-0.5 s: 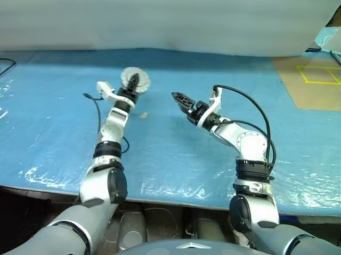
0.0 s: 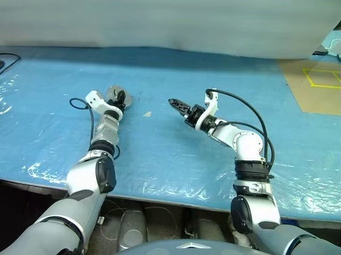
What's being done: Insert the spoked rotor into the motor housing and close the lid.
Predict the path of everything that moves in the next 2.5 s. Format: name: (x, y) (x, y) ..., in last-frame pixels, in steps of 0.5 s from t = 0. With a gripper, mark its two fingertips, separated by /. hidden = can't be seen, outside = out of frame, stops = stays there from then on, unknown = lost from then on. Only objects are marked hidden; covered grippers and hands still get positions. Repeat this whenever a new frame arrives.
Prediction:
round gray lidded motor housing: (119, 97) (113, 101) (113, 102) (110, 103) (108, 104) (108, 104)
left gripper: (123, 91)/(117, 96) (118, 94)/(108, 100) (106, 86)/(92, 94) (159, 92)/(145, 85) (169, 106)/(156, 96) (173, 110)/(159, 100)
right gripper: (168, 99)/(170, 103) (166, 105)/(168, 107) (169, 108)/(174, 109) (189, 106)/(206, 103) (200, 106)/(217, 105) (204, 107)/(221, 106)

